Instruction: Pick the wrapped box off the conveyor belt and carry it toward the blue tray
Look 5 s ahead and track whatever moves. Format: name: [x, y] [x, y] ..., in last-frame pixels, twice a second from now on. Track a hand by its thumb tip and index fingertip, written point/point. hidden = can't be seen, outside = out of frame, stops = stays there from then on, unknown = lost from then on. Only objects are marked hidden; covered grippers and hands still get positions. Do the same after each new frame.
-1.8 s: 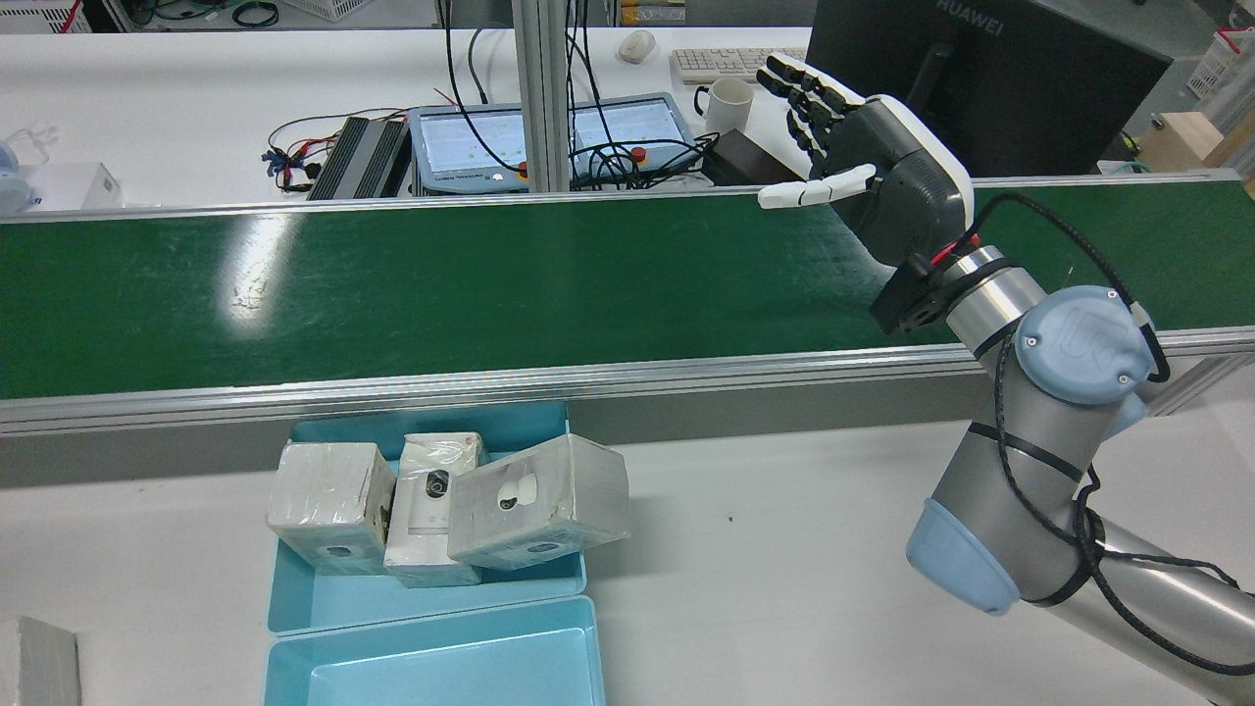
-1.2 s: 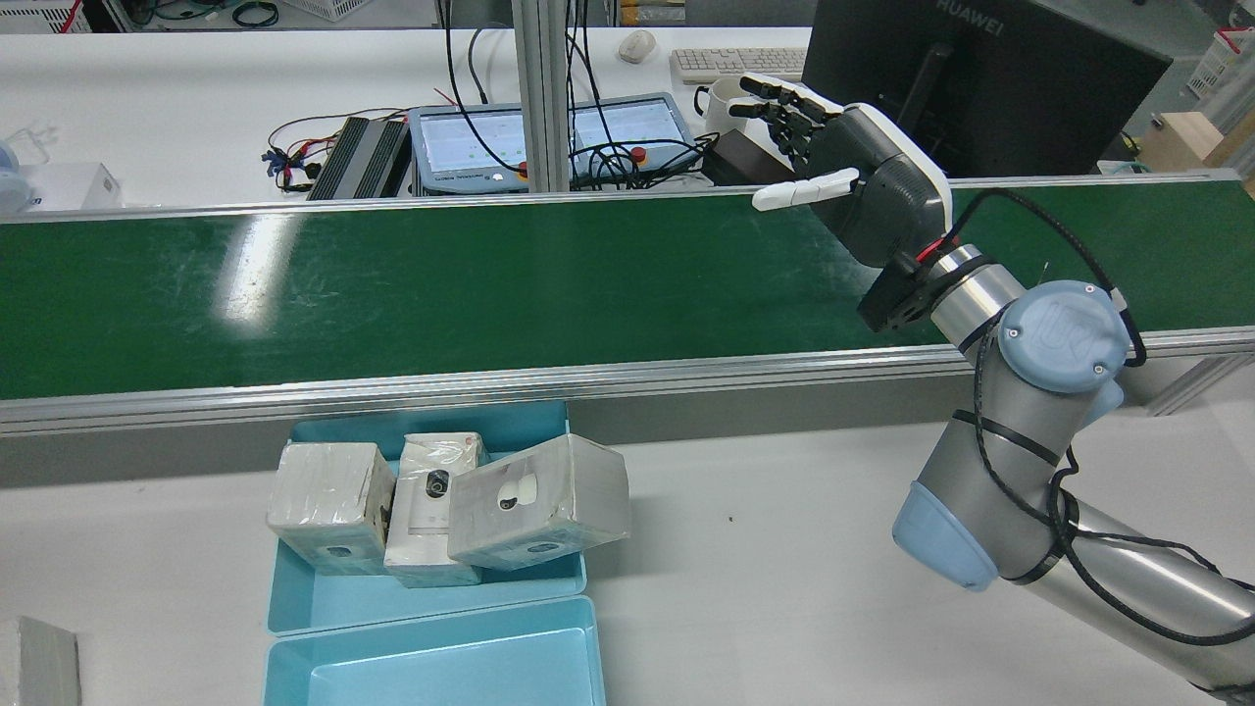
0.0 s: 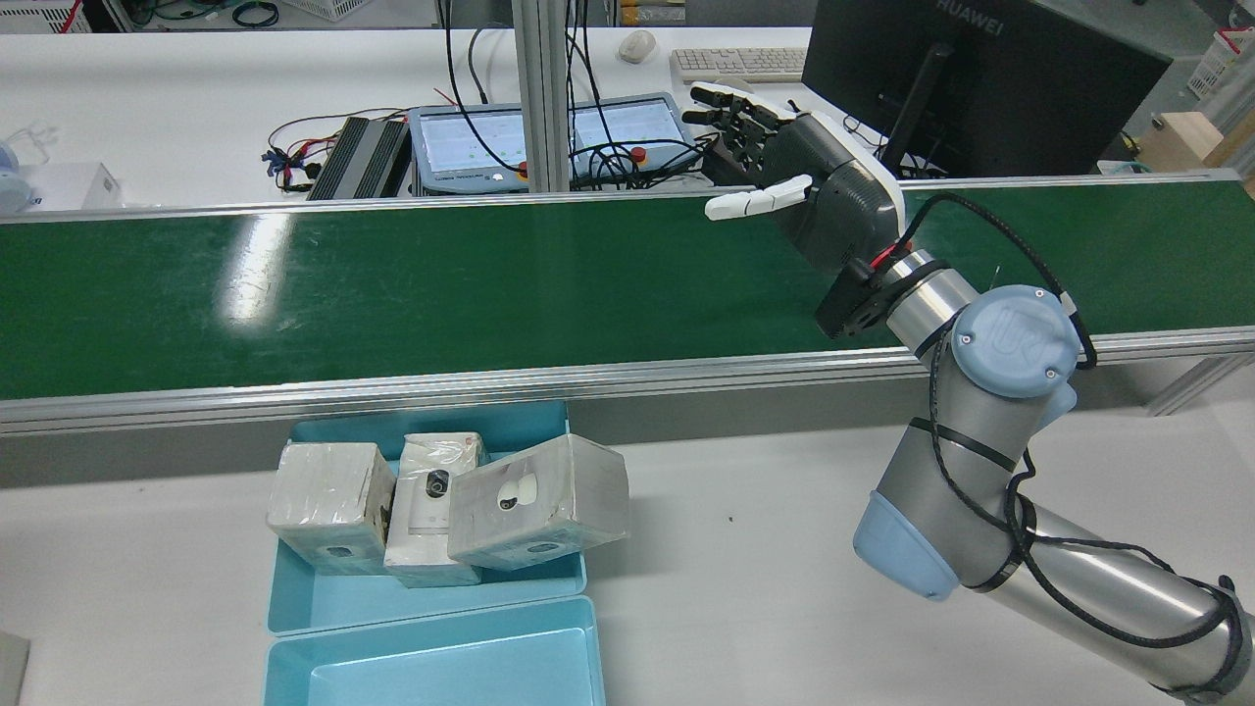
plastic-wrapped white box: [10, 669] hidden hidden [4, 306] [15, 297] [30, 285] [54, 276] [80, 266] [107, 258] [138, 257] [171, 255]
five-fingered robot hand: [708, 210]/[692, 88] [706, 212]/[690, 90] [702, 216]/[688, 96] [706, 216]/[690, 94] [706, 216]/[690, 94] [688, 234]/[672, 110] [669, 226]/[656, 108] [651, 217]/[639, 105] [632, 212]/[622, 104] [612, 221]/[602, 113] [591, 230]/[581, 122]

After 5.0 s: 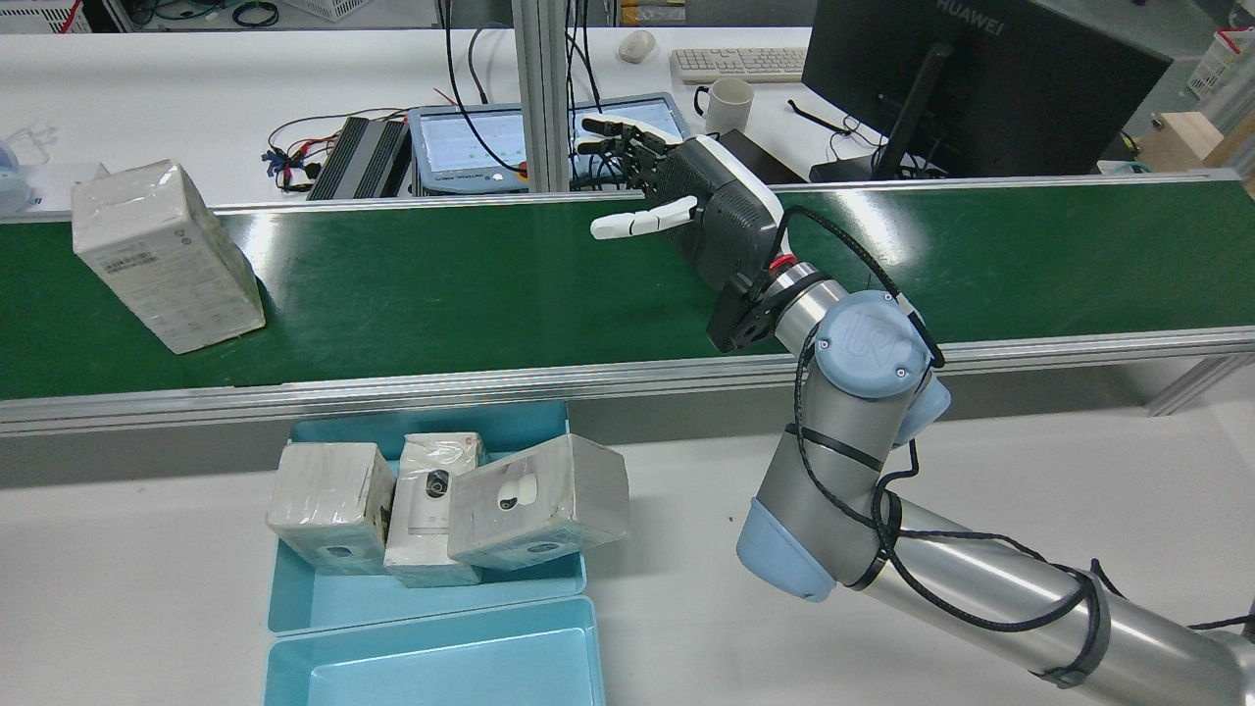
plastic-wrapped white box: [169, 255] [226, 253] [267, 251] [301, 250] [337, 248] [375, 247] [414, 246] [436, 239] [449, 240] [421, 364] [393, 488]
five-fingered robot hand: [592, 229]/[582, 122] [561, 243]/[552, 133] [557, 253]/[545, 145] [560, 246]/[550, 140] [537, 245]/[532, 137] [492, 247]/[495, 136] [447, 250]/[457, 136] [432, 249]/[444, 134] [428, 252]/[441, 137] [405, 325]/[417, 194] [382, 398]/[393, 250]

